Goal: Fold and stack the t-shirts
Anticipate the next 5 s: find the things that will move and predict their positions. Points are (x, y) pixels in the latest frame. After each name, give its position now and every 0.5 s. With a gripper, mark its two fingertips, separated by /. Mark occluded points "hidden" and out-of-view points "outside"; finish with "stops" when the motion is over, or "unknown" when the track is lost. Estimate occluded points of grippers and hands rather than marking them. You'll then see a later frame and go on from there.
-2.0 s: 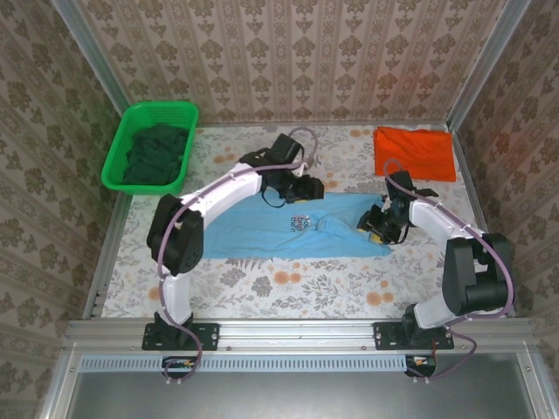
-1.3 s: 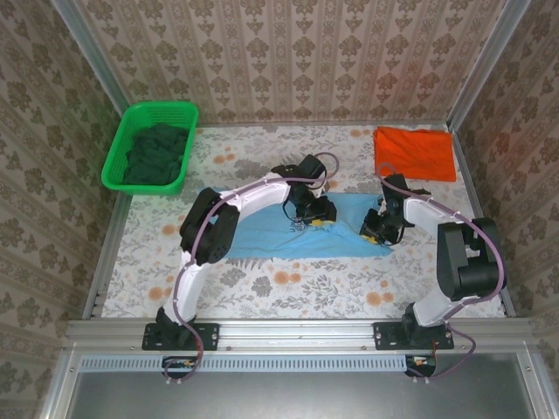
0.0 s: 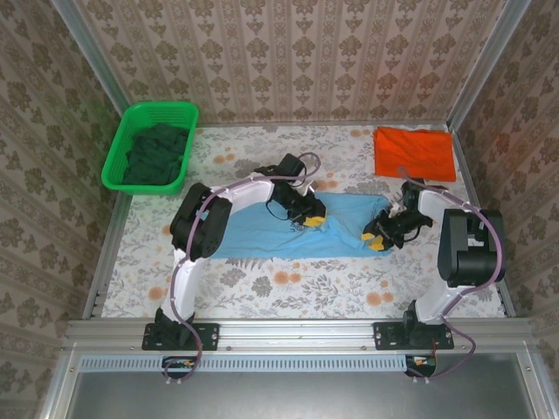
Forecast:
light blue t-shirt: (295, 225) (295, 225) (295, 225) (283, 218) (267, 212) (265, 216) (280, 221) (305, 222) (316, 222) (316, 222) (310, 216)
robot's left gripper: (319, 223)/(325, 220) (314, 198)/(322, 194) (305, 211)/(317, 210) (238, 203)/(255, 203) (216, 249)/(232, 249) (238, 262)/(254, 264) (286, 259)/(301, 262) (347, 251)/(365, 255) (333, 200)/(355, 197) (322, 174)/(332, 171) (314, 165)/(323, 160)
robot's right gripper: (362, 239)/(368, 245) (368, 224)/(373, 229) (361, 205)/(367, 209) (345, 194)/(353, 198) (306, 158)/(316, 162) (306, 140)/(322, 147) (367, 104)/(391, 111) (389, 118)/(413, 126) (393, 187)/(415, 199) (344, 254)/(355, 260) (337, 266)/(348, 273)

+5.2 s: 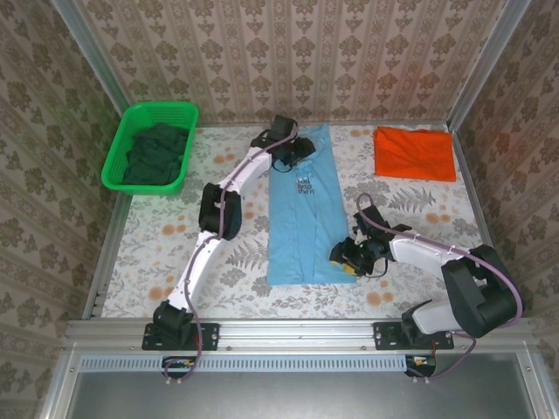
light blue t-shirt: (307, 212) (305, 210) (305, 210) (305, 210) (305, 210) (305, 210) (305, 210) (306, 204) (307, 196) (307, 188) (307, 188)
robot's left gripper: (301, 159)/(311, 152) (295, 156)/(312, 143) (266, 207)/(281, 202) (256, 278)/(271, 273) (260, 279)/(273, 274) (272, 278)/(284, 276) (275, 278)/(276, 278) (272, 288)/(272, 288) (282, 233)/(282, 233) (280, 206)/(280, 206) (275, 201)/(279, 198)
robot's right gripper: (332, 262)/(344, 269) (331, 249)/(348, 260) (349, 256)/(363, 264) (346, 269)/(356, 274) (345, 271)/(355, 275) (347, 272)/(352, 275) (349, 272)/(350, 273) (346, 291)/(346, 292) (337, 229)/(337, 229) (339, 197)/(339, 198) (336, 192)/(337, 194)

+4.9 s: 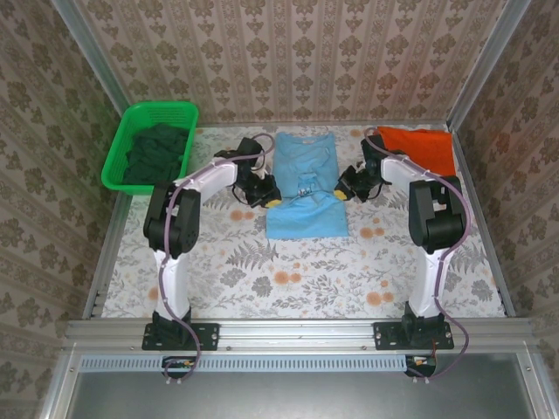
light blue t-shirt: (307, 188) (307, 188) (307, 188) (311, 208) stops
robot's left gripper: (278, 204)/(279, 203) (262, 184)/(273, 178) (289, 229)/(296, 228) (271, 257)/(280, 256) (291, 221)/(300, 221) (285, 216)/(292, 214) (280, 209)/(293, 206) (267, 208)/(283, 203) (267, 261)/(279, 255) (264, 262)/(277, 256) (267, 263)/(275, 260)
robot's right gripper: (336, 195)/(336, 195) (348, 186)/(353, 193) (332, 231)/(332, 231) (337, 256)/(339, 258) (338, 226)/(340, 228) (339, 217)/(339, 217) (339, 211)/(345, 217) (345, 222)/(357, 232) (344, 264)/(353, 270) (347, 262)/(357, 267) (349, 260)/(355, 263)

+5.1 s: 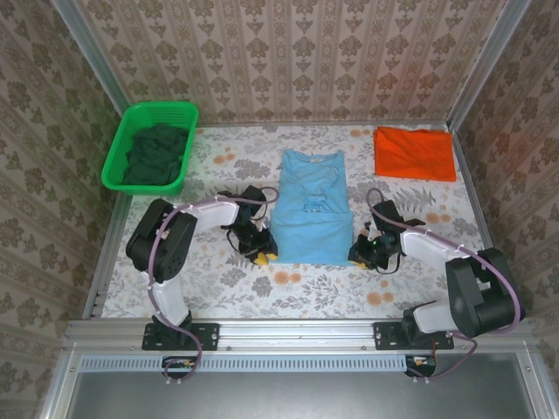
light blue t-shirt: (313, 210) (313, 210) (313, 210) (313, 210) (313, 210) (312, 212) (312, 216) (309, 228) (309, 221) (308, 204) (306, 194)
robot's left gripper: (268, 263)/(275, 260) (272, 260)/(272, 260) (272, 260)/(272, 260) (272, 259)/(272, 259) (272, 260)/(272, 260) (272, 260)/(272, 260) (268, 263)/(268, 263) (266, 272)/(266, 272) (271, 236)/(271, 236) (281, 174)/(281, 174) (270, 156)/(276, 146)
robot's right gripper: (350, 260)/(355, 263) (353, 263)/(353, 263) (350, 261)/(360, 265) (352, 266)/(357, 268) (350, 265)/(357, 268) (352, 265)/(353, 265) (352, 269)/(352, 269) (348, 285)/(349, 285) (349, 251)/(350, 251) (345, 185)/(345, 185) (353, 167)/(360, 175)

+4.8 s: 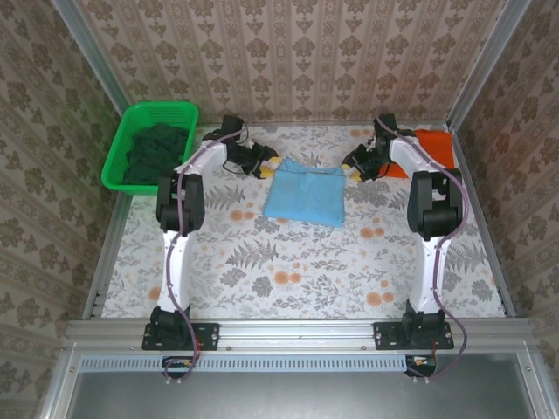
light blue t-shirt: (306, 194) (306, 194) (303, 203) (301, 207) (300, 208) (302, 207) (306, 205) (343, 168) (368, 146) (391, 147) (402, 151)
robot's left gripper: (273, 172)/(279, 162) (288, 165)/(295, 160) (284, 210)/(293, 208) (268, 217)/(289, 211) (250, 193)/(280, 187) (215, 223)/(248, 219) (202, 243)/(235, 241) (197, 242)/(229, 239) (191, 239)/(223, 234) stops
robot's right gripper: (344, 168)/(351, 176) (338, 184)/(341, 187) (326, 214)/(329, 217) (331, 207)/(344, 218) (329, 202)/(351, 210) (320, 208)/(332, 210) (321, 205)/(322, 206) (368, 154)/(368, 154) (381, 120)/(382, 119) (408, 131)/(409, 131) (429, 130)/(434, 131)

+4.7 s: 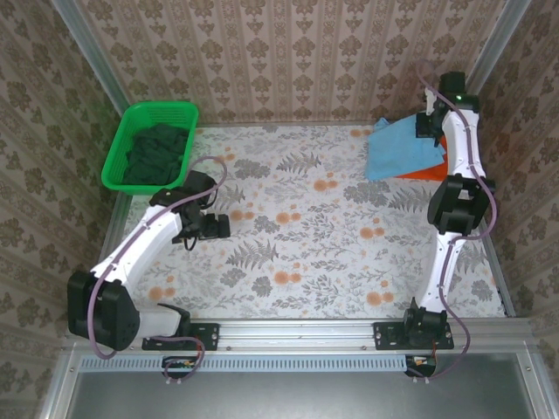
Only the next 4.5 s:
robot's left gripper: (188, 237)/(221, 233) (186, 239)/(219, 236) (182, 239)/(215, 235) (165, 232)/(200, 227) (142, 222)/(178, 216) (144, 233)/(175, 224) (160, 203)/(190, 200) (173, 201)/(202, 202) (169, 197)/(199, 197) (169, 197)/(199, 197)
robot's right gripper: (424, 132)/(425, 132) (431, 139)/(456, 143) (439, 140)/(470, 150) (418, 170)/(450, 185) (400, 192)/(431, 203) (388, 205)/(419, 211) (382, 192)/(412, 196) (373, 199)/(404, 199) (375, 189)/(405, 190) (375, 189)/(405, 190)

